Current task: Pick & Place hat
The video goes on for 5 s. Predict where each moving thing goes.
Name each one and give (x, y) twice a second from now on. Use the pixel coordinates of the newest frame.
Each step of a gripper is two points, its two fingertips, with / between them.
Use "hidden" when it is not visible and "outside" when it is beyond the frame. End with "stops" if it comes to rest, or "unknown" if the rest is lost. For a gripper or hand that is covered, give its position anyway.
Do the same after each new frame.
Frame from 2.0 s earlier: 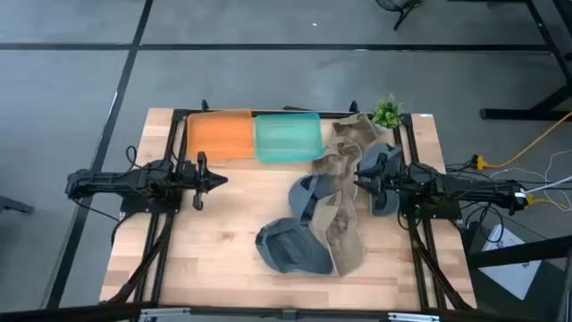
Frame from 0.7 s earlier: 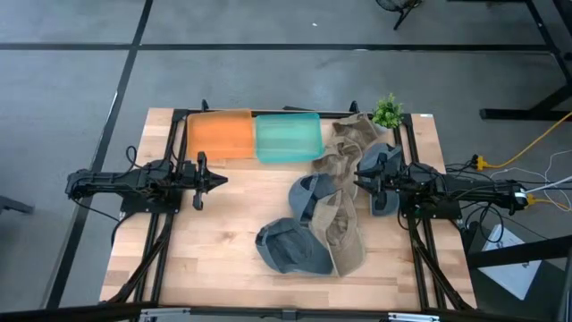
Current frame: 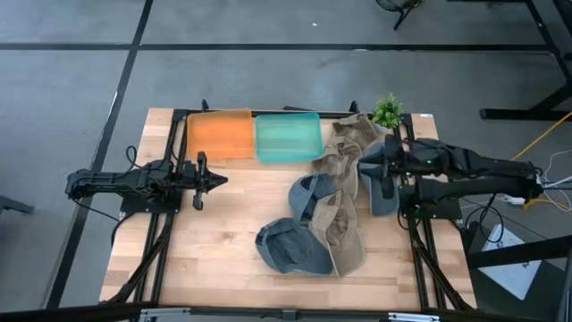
tan baseball cap: (337, 233) (337, 233) (337, 233) (337, 233) (337, 233) (337, 233) (337, 233) (338, 232) (335, 236) (326, 226) (317, 170)
robot's right gripper: (354, 171)/(356, 162) (338, 202)/(336, 192) (313, 211)/(311, 201) (312, 218)/(313, 212) (342, 242)/(343, 235) (361, 235)/(366, 228) (358, 240)/(368, 231) (353, 247)/(360, 239) (355, 246)/(356, 245) (348, 232)/(348, 231) (348, 152)/(348, 152)

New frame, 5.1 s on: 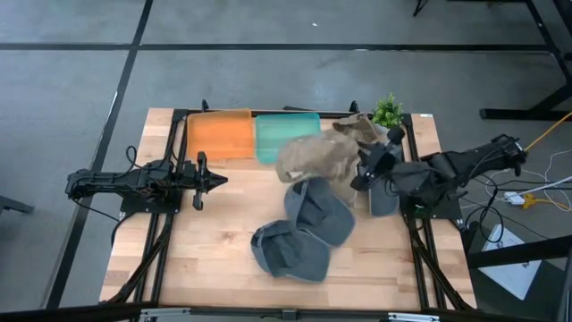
tan baseball cap: (315, 157) (305, 164) (288, 170) (282, 167) (283, 161) (284, 158) (285, 157) (286, 157) (285, 158) stops
robot's left gripper: (229, 180)/(228, 181) (228, 177)/(228, 178) (225, 167)/(225, 167) (223, 156)/(223, 159) (245, 138)/(249, 150) (259, 144)/(263, 159) (272, 144)/(276, 158) (272, 146)/(272, 146) (260, 142)/(262, 149) (254, 140)/(260, 154) (262, 143)/(266, 157)
robot's right gripper: (349, 143)/(350, 142) (336, 137)/(337, 136) (315, 150)/(316, 149) (310, 146)/(311, 146) (312, 137)/(312, 137) (312, 138)/(312, 137) (310, 141)/(310, 139) (310, 141)/(310, 140) (310, 141)/(311, 139) (309, 140)/(309, 138) (303, 143)/(304, 140)

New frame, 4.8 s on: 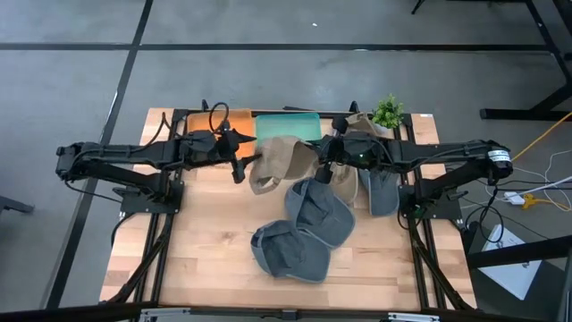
tan baseball cap: (284, 162) (285, 161) (285, 159) (281, 159) (276, 159) (271, 168) (265, 171) (265, 171) (267, 168) (278, 146) (284, 127)
robot's left gripper: (257, 141)/(262, 155) (268, 142)/(271, 154) (265, 147)/(265, 148) (248, 124)/(248, 124) (258, 134)/(258, 134) (267, 143)/(267, 143) (270, 149)/(270, 149) (269, 147)/(270, 148) (264, 140)/(265, 146) (255, 130)/(258, 140) (255, 138)/(257, 145)
robot's right gripper: (305, 144)/(305, 143) (303, 142)/(303, 141) (303, 141)/(303, 141) (301, 147)/(302, 144) (298, 145)/(301, 140) (278, 159)/(282, 144) (268, 169)/(268, 156) (267, 162)/(267, 160) (270, 160)/(270, 160) (281, 141)/(282, 140) (288, 125)/(288, 124)

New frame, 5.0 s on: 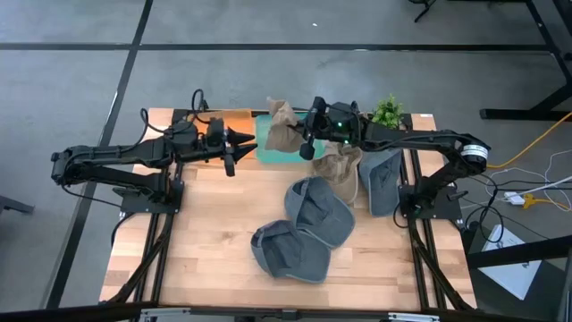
tan baseball cap: (284, 127) (291, 126) (294, 130) (297, 135) (298, 132) (299, 134) (293, 138) (290, 141) stops
robot's right gripper: (288, 125)/(288, 124) (295, 122)/(295, 122) (297, 129)/(297, 128) (300, 134)/(300, 134) (302, 129)/(302, 128) (302, 133)/(302, 132) (302, 136)/(303, 130) (300, 133)/(304, 124) (318, 160)/(320, 152) (339, 182)/(345, 177) (354, 185)/(361, 181)

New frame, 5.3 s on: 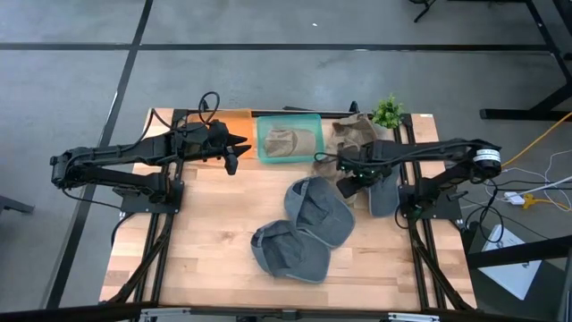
tan baseball cap: (337, 170) (335, 170) (334, 163) (324, 133) (311, 142) (299, 133) (295, 136) (289, 145) (281, 151) (280, 150) (276, 146)
robot's left gripper: (247, 140)/(251, 146) (247, 140)/(251, 146) (246, 138)/(250, 144) (246, 138)/(250, 144) (255, 131)/(257, 138) (255, 126)/(256, 133) (259, 127)/(260, 139) (260, 138)/(261, 151) (260, 145)/(262, 162) (261, 142)/(264, 159) (259, 131)/(260, 132)
robot's right gripper: (355, 190)/(362, 186) (343, 189)/(348, 187) (348, 181)/(348, 181) (355, 128)/(355, 127) (340, 119)/(340, 118) (341, 109)/(342, 108) (330, 120)/(330, 119) (323, 120)/(323, 119) (309, 124)/(310, 123) (306, 128)/(306, 127) (307, 130)/(308, 129)

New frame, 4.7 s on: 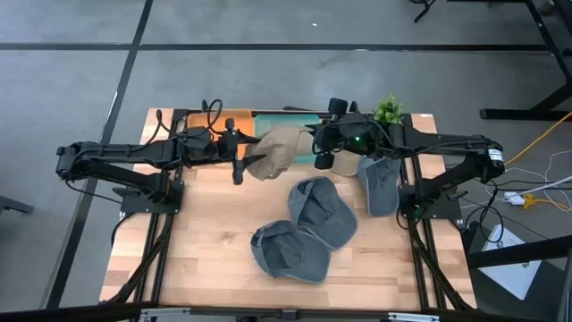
tan baseball cap: (279, 150) (274, 143) (253, 127) (257, 148) (270, 166) (274, 163) (266, 169) (265, 171) (265, 171) (275, 166) (283, 143)
robot's left gripper: (262, 140)/(265, 154) (254, 121)/(255, 122) (245, 103)/(246, 104) (262, 133)/(263, 134) (264, 136)/(264, 137) (265, 141)/(265, 142) (265, 142)/(265, 143) (265, 139)/(265, 140) (264, 138)/(265, 141) (258, 129)/(262, 140) (255, 129)/(259, 142)
robot's right gripper: (306, 128)/(306, 126) (307, 132)/(307, 130) (304, 155)/(306, 145) (295, 152)/(297, 136) (271, 158)/(269, 144) (273, 154)/(272, 139) (271, 155)/(270, 140) (266, 164)/(262, 152) (265, 160)/(264, 159) (274, 152)/(274, 152) (284, 133)/(284, 132)

